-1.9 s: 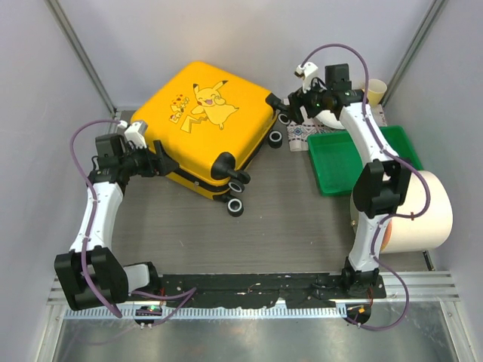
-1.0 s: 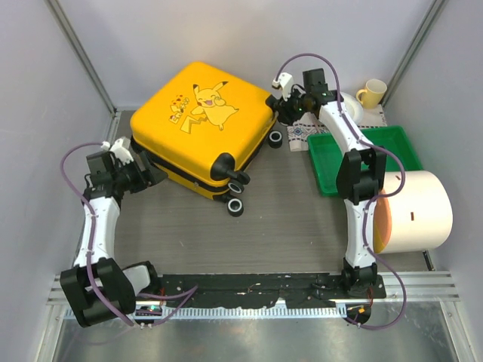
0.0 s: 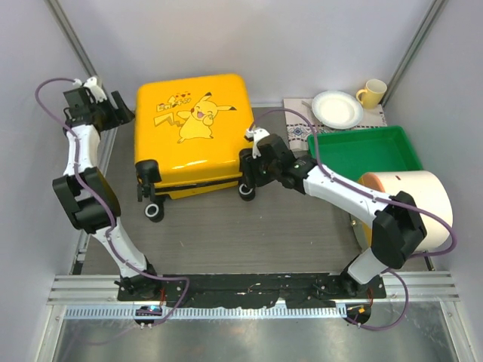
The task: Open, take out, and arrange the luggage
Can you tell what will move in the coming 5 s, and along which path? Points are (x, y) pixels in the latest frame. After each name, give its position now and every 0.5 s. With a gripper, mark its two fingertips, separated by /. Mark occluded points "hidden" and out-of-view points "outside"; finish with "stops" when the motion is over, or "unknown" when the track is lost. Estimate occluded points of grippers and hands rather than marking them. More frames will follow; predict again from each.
yellow Pikachu suitcase: (194, 140) (190, 140) (191, 140) (191, 139) (190, 138) (173, 138) (165, 138) stops
robot's left gripper: (117, 122)/(135, 115) (157, 131)/(182, 145) (229, 165)/(229, 194) (260, 169)/(246, 191) (259, 174)/(259, 174) (216, 149)/(219, 161) (178, 181)/(198, 190) (194, 192)/(215, 198) (197, 185)/(222, 189) (200, 185)/(212, 187) (199, 180)/(212, 182)
robot's right gripper: (243, 180)/(257, 174) (256, 136)/(271, 132) (271, 146)/(281, 145) (269, 152)/(279, 152) (257, 160)/(265, 161) (232, 171)/(237, 172) (227, 167)/(236, 167) (247, 156)/(257, 157) (247, 156)/(257, 157) (246, 156)/(256, 157) (241, 149)/(250, 149)

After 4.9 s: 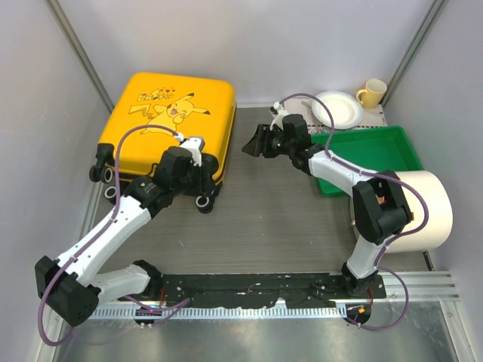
yellow Pikachu suitcase: (167, 138) (167, 138) (158, 130) (153, 125) (151, 122) (146, 119) (139, 116) (135, 115) (123, 111) stops
robot's left gripper: (201, 183)/(214, 185) (193, 175)/(206, 178) (166, 159)/(195, 165) (183, 156)/(194, 172) (185, 171)/(189, 179) (135, 122)/(141, 126) (114, 110)/(122, 113) (107, 114)/(117, 118) (90, 104)/(101, 106) (90, 103)/(110, 108) (136, 119)/(159, 129)
robot's right gripper: (243, 150)/(253, 150) (231, 148)/(235, 148) (211, 132)/(216, 131) (191, 120)/(195, 118) (178, 111)/(183, 108) (182, 138)/(191, 132) (186, 186)/(194, 172) (183, 191)/(188, 175) (200, 189)/(200, 188) (211, 192)/(212, 184) (235, 161)/(247, 148)

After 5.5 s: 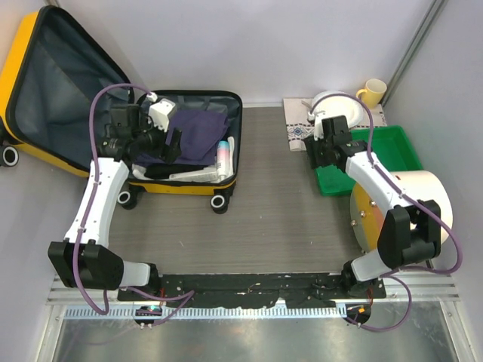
green plastic tray: (366, 160) (366, 160) (342, 165) (314, 166) (305, 166) (301, 166) (301, 166) (296, 166) stops
robot's left gripper: (162, 142)/(181, 152) (164, 145)/(183, 154) (165, 147)/(184, 155) (174, 152)/(190, 160) (194, 144)/(204, 162) (204, 146)/(210, 167) (206, 149)/(210, 160) (204, 151)/(204, 151) (198, 142)/(198, 143) (192, 140)/(192, 140) (190, 139)/(190, 140)
robot's right gripper: (311, 162)/(325, 157) (308, 181)/(322, 176) (283, 180)/(293, 178) (254, 180)/(264, 179) (237, 176)/(247, 175) (246, 165)/(257, 165) (266, 170)/(272, 168) (247, 178)/(255, 176) (244, 165)/(255, 164) (220, 128)/(234, 132) (207, 130)/(222, 141)

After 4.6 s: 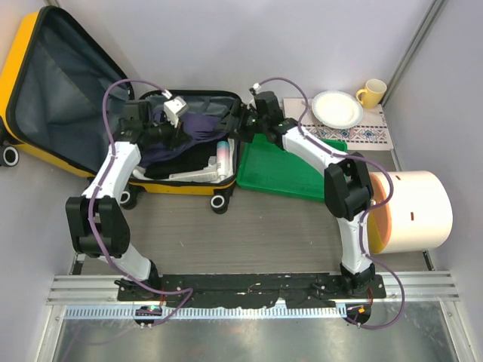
robot's left gripper: (191, 138)/(191, 138) (190, 140)/(190, 140) (201, 157)/(203, 160) (199, 155)/(203, 170) (199, 151)/(202, 168) (203, 155)/(204, 163) (199, 149)/(200, 151) (186, 134)/(188, 136) (181, 128)/(182, 130) (179, 126)/(181, 128) (174, 122)/(176, 124)
robot's right gripper: (214, 129)/(229, 137) (207, 130)/(221, 141) (216, 129)/(231, 139) (221, 126)/(236, 136) (221, 126)/(236, 136) (221, 126)/(236, 136) (221, 124)/(235, 134) (208, 126)/(223, 136) (206, 127)/(222, 136) (208, 124)/(224, 135) (208, 120)/(223, 131)

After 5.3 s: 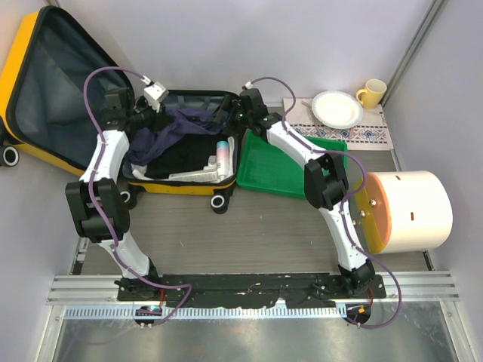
purple cloth: (173, 132) (173, 132) (172, 132) (170, 131) (169, 130) (172, 131) (207, 137) (249, 142) (283, 153) (295, 160) (295, 161)
robot's left gripper: (170, 117)/(172, 119) (170, 118)/(172, 119) (169, 117)/(170, 119) (165, 115)/(167, 117) (164, 115)/(166, 117) (171, 121)/(172, 123) (222, 136)/(222, 139) (279, 161)/(279, 164) (310, 170)/(311, 173) (310, 175)/(317, 190) (237, 105)/(251, 118)
robot's right gripper: (209, 121)/(224, 131) (208, 117)/(223, 126) (208, 121)/(225, 129) (210, 122)/(226, 130) (209, 123)/(222, 129) (217, 124)/(218, 124) (255, 103)/(255, 103) (299, 115)/(300, 115) (332, 126)/(333, 126) (328, 133)/(346, 135) (309, 110)/(331, 111)

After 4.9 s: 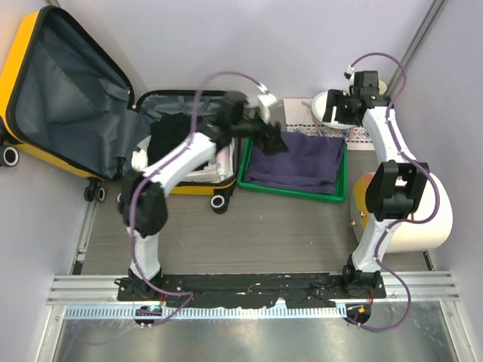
black garment: (184, 146) (184, 146) (184, 146) (184, 146) (184, 146) (184, 146) (185, 142) (185, 140) (186, 139) (186, 137) (185, 133)
robot's left gripper: (277, 134)/(288, 148) (180, 121)/(198, 129) (151, 149)/(168, 153) (152, 164)/(169, 166) (149, 166)/(168, 166) (149, 174)/(168, 171) (162, 156)/(162, 156) (159, 137)/(159, 137) (159, 133)/(159, 133) (158, 132)/(158, 132) (159, 127)/(159, 127)
robot's right gripper: (323, 120)/(344, 122) (269, 100)/(291, 94) (237, 126)/(251, 122) (194, 151)/(205, 145) (189, 168)/(202, 161) (192, 167)/(204, 159) (195, 160)/(208, 149) (182, 154)/(193, 135) (178, 170)/(186, 150) (189, 147)/(189, 147) (193, 133)/(193, 132)

